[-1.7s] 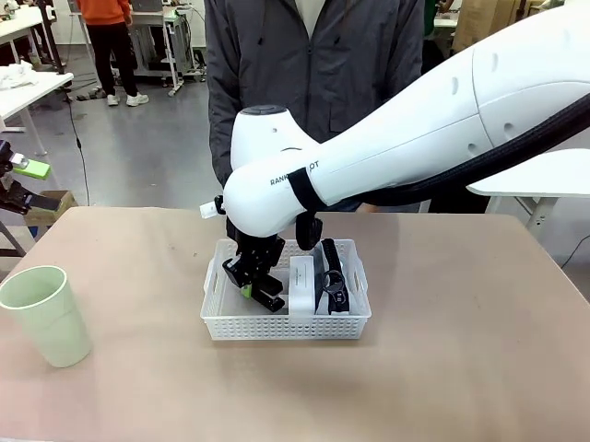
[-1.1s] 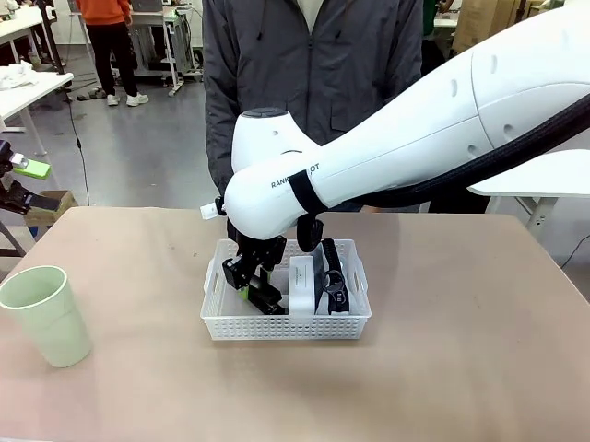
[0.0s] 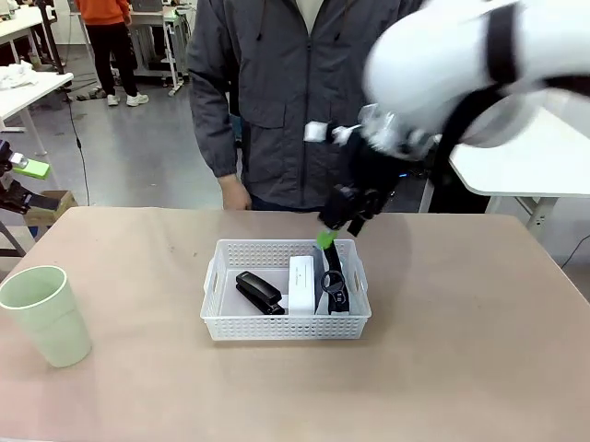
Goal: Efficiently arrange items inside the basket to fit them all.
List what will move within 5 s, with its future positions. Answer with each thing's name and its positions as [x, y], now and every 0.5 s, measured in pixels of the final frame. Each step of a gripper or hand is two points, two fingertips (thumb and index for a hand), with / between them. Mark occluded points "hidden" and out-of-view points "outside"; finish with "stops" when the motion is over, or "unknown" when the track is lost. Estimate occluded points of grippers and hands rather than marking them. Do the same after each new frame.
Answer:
black stapler: [260, 294] [260, 294] [260, 294] [273, 294] [287, 294] stops
hand on the left: [249, 213]/[243, 225] [249, 231]/[240, 251] [249, 250]/[237, 277] [259, 259]/[258, 281] [264, 215]/[265, 229] [246, 199]/[248, 209] [226, 214]/[224, 226] [214, 224]/[209, 237] [216, 224]/[211, 237] [226, 222]/[221, 235] [250, 218]/[245, 231]
hand on the right: outside outside [246, 247]/[256, 280] [251, 235]/[262, 277] [282, 197]/[282, 225] [313, 191]/[308, 204] [328, 208]/[329, 221] [340, 221]/[344, 234] [344, 222]/[347, 235] [349, 221]/[353, 234] [363, 220]/[367, 233]
robot's left gripper: [47, 175]/[58, 205] [47, 176]/[58, 205] [47, 176]/[58, 205] [47, 175]/[58, 205] [47, 176]/[58, 205] [47, 176]/[58, 206] [47, 176]/[58, 205] [47, 176]/[58, 205] [47, 176]/[58, 205] [47, 176]/[58, 205] [32, 183]/[46, 201]
robot's right gripper: [344, 236]/[312, 248] [348, 235]/[316, 246] [349, 234]/[319, 244] [381, 228]/[355, 227] [486, 212]/[489, 184] [519, 231]/[523, 200] [529, 221]/[537, 189] stops

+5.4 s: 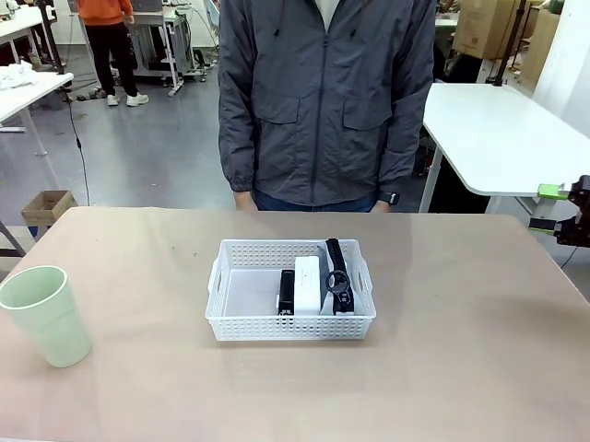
robot's left gripper: outside outside outside outside outside outside/[22, 308] [11, 354]/[41, 314] [25, 348]/[57, 308] [32, 351]/[70, 310] [40, 352]/[82, 311] [47, 342]/[85, 308]

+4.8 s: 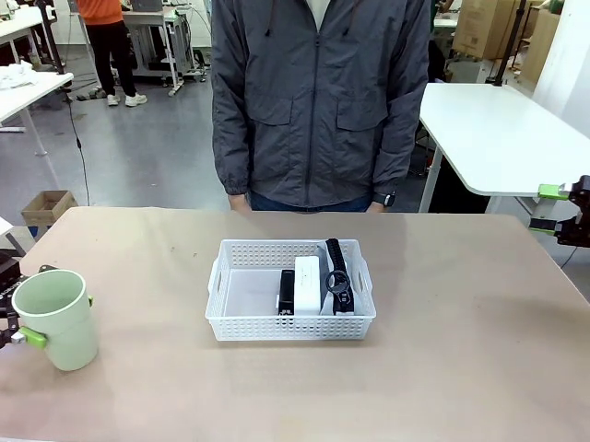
pale green cup: [57, 318] [62, 316] [38, 308] [14, 301] [0, 296] [28, 275] [74, 240] [132, 219] [168, 208] [174, 210] [212, 243]
robot's left gripper: [39, 347]/[84, 307] [71, 328]/[77, 324] [58, 321]/[78, 302] outside/[8, 277] outside outside/[1, 279] [34, 274]/[69, 237] [154, 213]/[160, 200] [182, 214]/[181, 203] [185, 209]/[179, 200] [244, 235]/[213, 232]

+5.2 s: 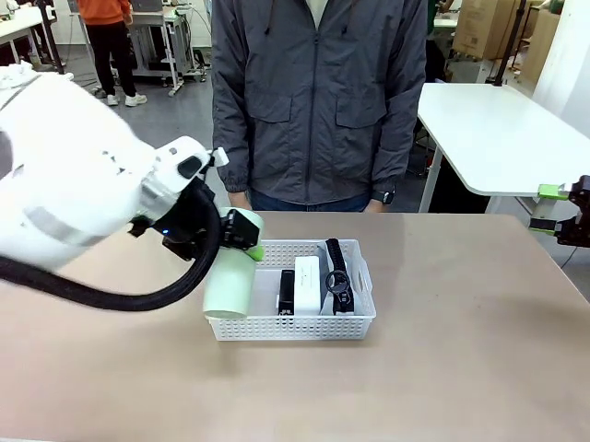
pale green cup: [234, 262] [261, 248] [258, 255] [249, 263] [251, 265] [251, 272] [251, 280] [252, 285] [254, 284] [256, 283] [258, 283]
robot's left gripper: [259, 256]/[223, 261] [293, 227]/[250, 248] [291, 235]/[247, 252] [275, 254]/[232, 260] [279, 250]/[236, 257] [277, 260]/[235, 264] [275, 276]/[234, 279] [275, 285]/[235, 286] [278, 283]/[235, 284] [279, 274]/[235, 275] [266, 220]/[219, 235]

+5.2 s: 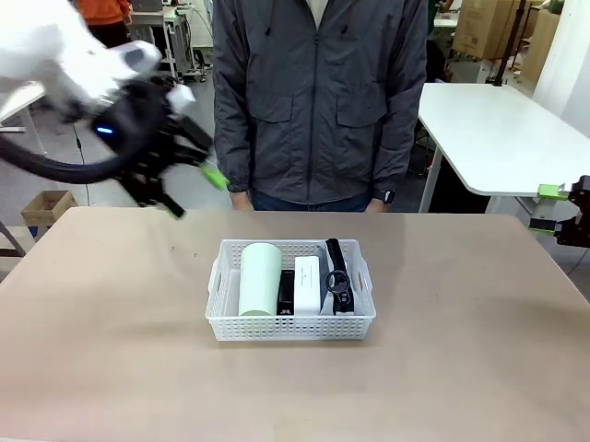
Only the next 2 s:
robot's left gripper: [227, 189]/[188, 216] [75, 169]/[86, 218] [71, 208]/[90, 246] stops

